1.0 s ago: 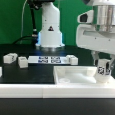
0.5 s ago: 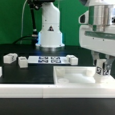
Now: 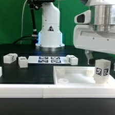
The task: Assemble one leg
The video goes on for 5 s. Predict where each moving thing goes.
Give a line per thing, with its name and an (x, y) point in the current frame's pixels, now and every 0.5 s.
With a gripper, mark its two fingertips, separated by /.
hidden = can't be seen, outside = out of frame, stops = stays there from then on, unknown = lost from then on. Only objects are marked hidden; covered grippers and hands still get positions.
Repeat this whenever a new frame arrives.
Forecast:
gripper: (94, 65)/(114, 69) (97, 66)/outside (93, 68)/(114, 67) (93, 68)/(110, 66) (97, 68)/(105, 67) (95, 68)/(105, 68) (96, 67)/(106, 69) (100, 67)/(108, 69) (96, 66)/(113, 70) (94, 67)/outside (94, 67)/outside

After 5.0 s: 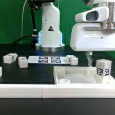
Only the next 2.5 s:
white table leg with tags: (103, 72) (103, 72) (102, 72) (99, 72) (96, 72) (98, 72)
white square tabletop: (81, 78) (81, 78) (80, 77) (78, 76) (77, 76) (77, 77)
gripper: (94, 67)/outside (93, 66)/(112, 64) (98, 65)/(107, 65) (94, 64)/(105, 65) (91, 63)/(101, 65) (86, 63)/(107, 67)

